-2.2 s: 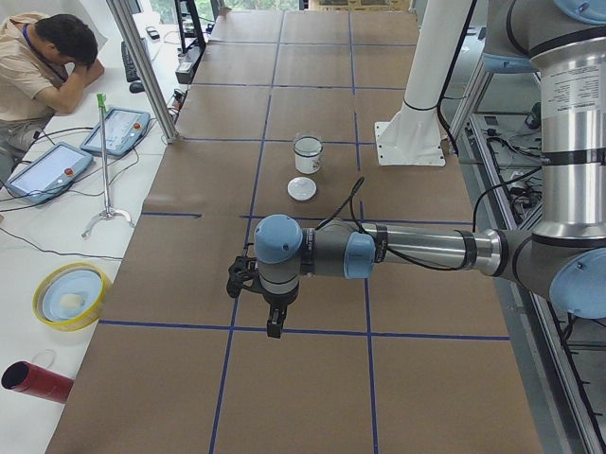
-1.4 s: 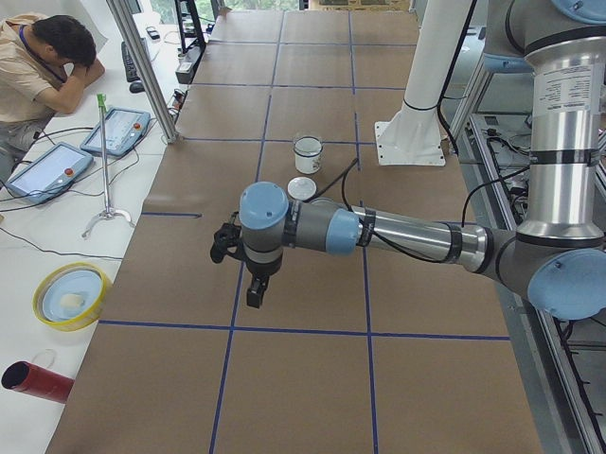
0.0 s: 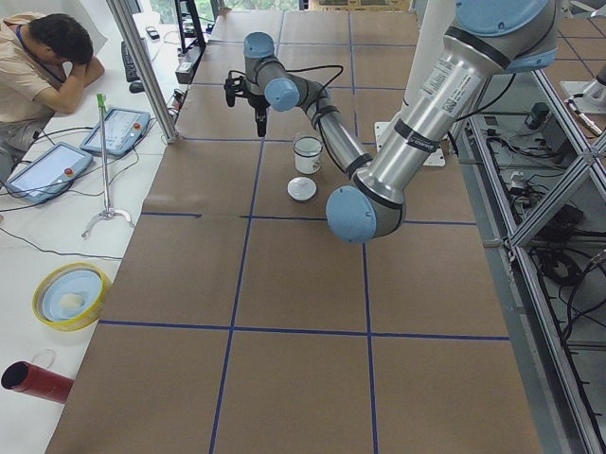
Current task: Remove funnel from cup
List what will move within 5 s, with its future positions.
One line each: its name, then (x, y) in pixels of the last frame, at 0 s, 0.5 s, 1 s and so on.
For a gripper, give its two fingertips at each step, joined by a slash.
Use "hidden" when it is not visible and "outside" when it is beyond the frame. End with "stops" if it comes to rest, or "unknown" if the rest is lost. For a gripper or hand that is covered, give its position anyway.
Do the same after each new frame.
clear glass funnel: (307, 145) (307, 145) (307, 145) (307, 145) (301, 138) (292, 127) (283, 117) (257, 128) (229, 149) (222, 163) (216, 177)
robot's left gripper: (261, 137)/(261, 116) (289, 129)/(284, 113) (303, 138)/(299, 124) (305, 140)/(301, 127) (303, 136)/(303, 134) (301, 126)/(301, 126) (286, 107)/(286, 106) (246, 109)/(245, 109) (217, 140)/(216, 140) (209, 163)/(209, 162) (208, 168)/(208, 167)

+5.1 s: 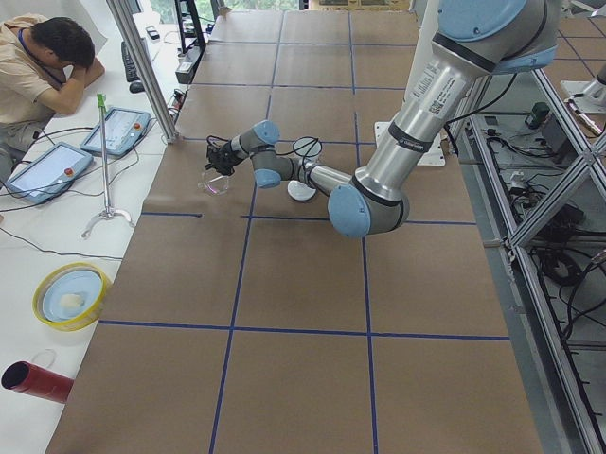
robot's left gripper: (208, 169)/(208, 168) (209, 172)/(207, 169) (216, 169)/(207, 151) (236, 173)/(235, 149) (260, 177)/(261, 155) (280, 174)/(277, 155) (291, 184)/(285, 166) (293, 186)/(288, 169) (301, 187)/(297, 170) (301, 189)/(298, 175) (301, 189)/(298, 176)

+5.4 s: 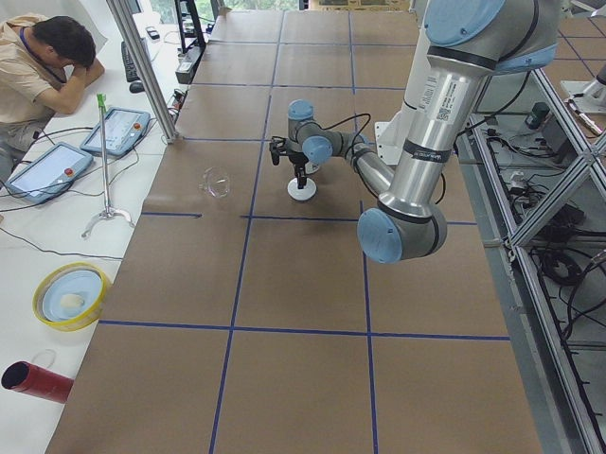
round white lid: (302, 188) (302, 190) (303, 189) (302, 177) (301, 163) (304, 153) (307, 143) stops
robot's left gripper: (301, 189)/(298, 177) (301, 189)/(300, 181) (302, 187)/(300, 181) (302, 180)/(301, 173) (300, 157)/(299, 151) (304, 135)/(302, 129) (308, 137)/(305, 131) (307, 139)/(305, 133) (305, 141)/(303, 136) stops

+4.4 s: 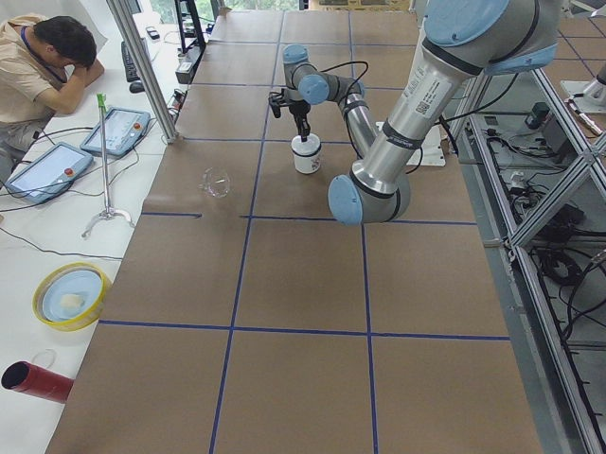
robot's left gripper: (305, 142)/(302, 137) (304, 143)/(302, 138) (304, 144)/(302, 138) (304, 145)/(302, 140) (306, 145)/(301, 130) (275, 152)/(276, 133) (240, 218)/(251, 193) (255, 314)/(264, 280) (276, 341)/(282, 306) (273, 355)/(281, 319) (268, 350)/(277, 315)

